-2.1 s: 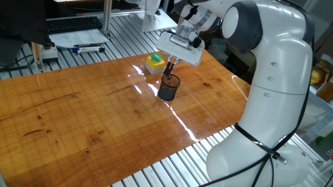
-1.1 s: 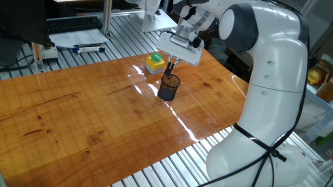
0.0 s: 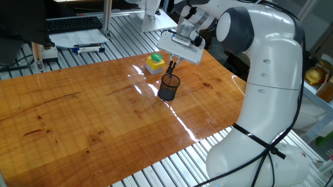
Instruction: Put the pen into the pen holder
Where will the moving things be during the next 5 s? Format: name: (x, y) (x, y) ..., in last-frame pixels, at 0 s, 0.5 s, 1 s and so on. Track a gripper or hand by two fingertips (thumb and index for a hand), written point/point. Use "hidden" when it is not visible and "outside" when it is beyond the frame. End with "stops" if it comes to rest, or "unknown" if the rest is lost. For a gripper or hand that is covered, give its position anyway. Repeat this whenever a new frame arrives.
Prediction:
dark pen: (169, 74) (169, 76) (169, 79) (169, 81) (169, 83) (169, 85) (168, 88) stops
robot gripper: (167, 73)/(170, 74) (166, 73)/(170, 75) (165, 73)/(171, 75) (164, 73)/(172, 76) (163, 73)/(172, 77) (162, 73)/(174, 78) (158, 72)/(177, 79) (158, 72)/(177, 79) (156, 71)/(172, 78) (155, 71)/(168, 76) (153, 71)/(163, 75)

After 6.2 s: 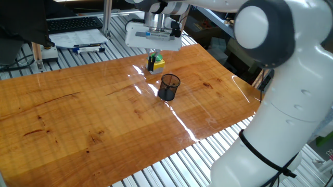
robot gripper: (149, 71)/(152, 71) (146, 70)/(149, 70) (145, 70)/(148, 70) (142, 70)/(145, 70) (139, 72)/(142, 71) stops

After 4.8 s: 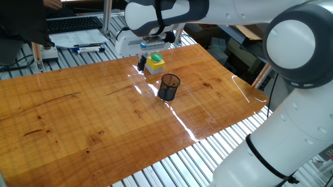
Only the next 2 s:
human hand: (60, 3)/(61, 7) (56, 15)/(60, 18) (62, 18)/(69, 20) (71, 21)/(80, 21) (74, 21)/(84, 22)

